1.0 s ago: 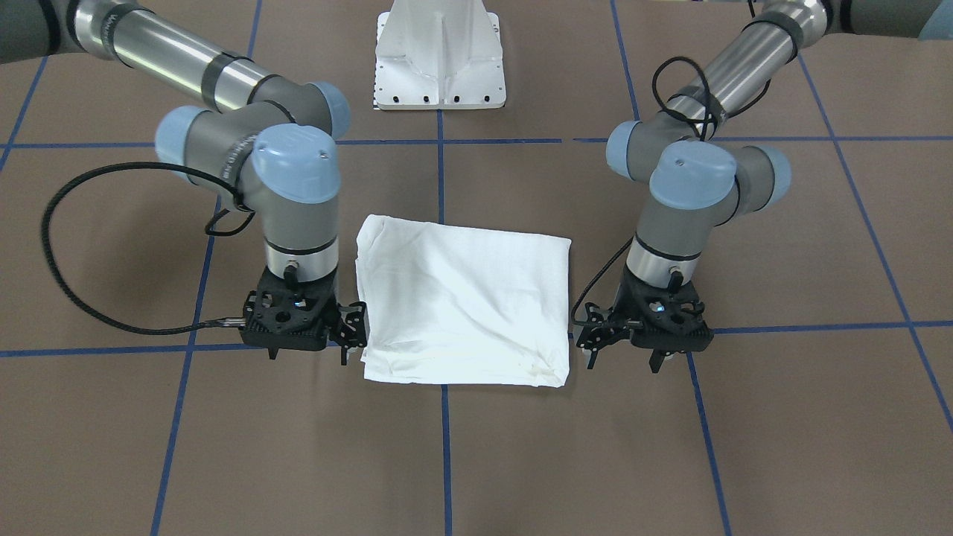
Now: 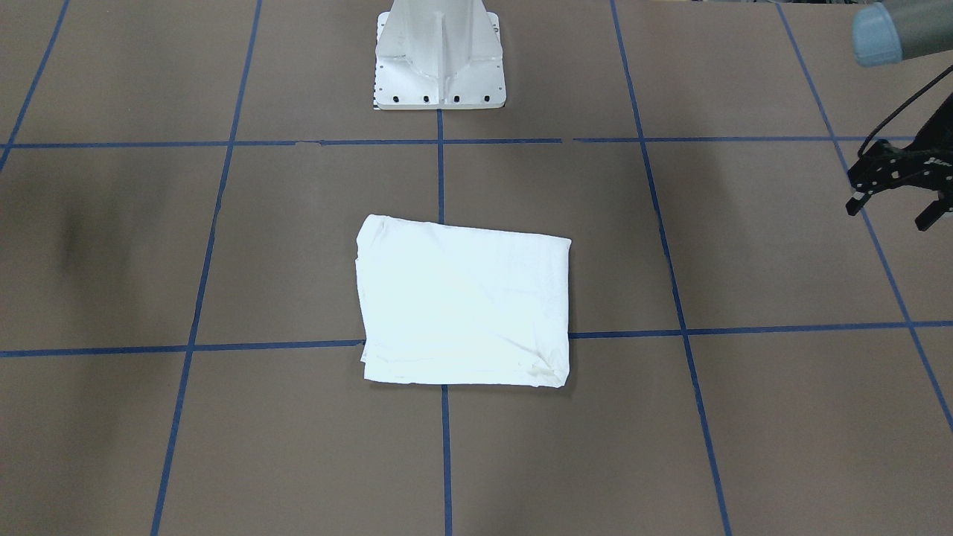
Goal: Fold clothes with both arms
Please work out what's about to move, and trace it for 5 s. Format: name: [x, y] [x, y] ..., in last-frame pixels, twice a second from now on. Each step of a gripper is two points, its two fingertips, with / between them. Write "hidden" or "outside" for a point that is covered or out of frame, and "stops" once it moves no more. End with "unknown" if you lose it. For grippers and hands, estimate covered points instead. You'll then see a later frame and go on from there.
robot's left gripper: [916, 227]/[851, 213] outside/[921, 206] outside/[929, 178] outside/[940, 161] outside/[944, 153] outside stops

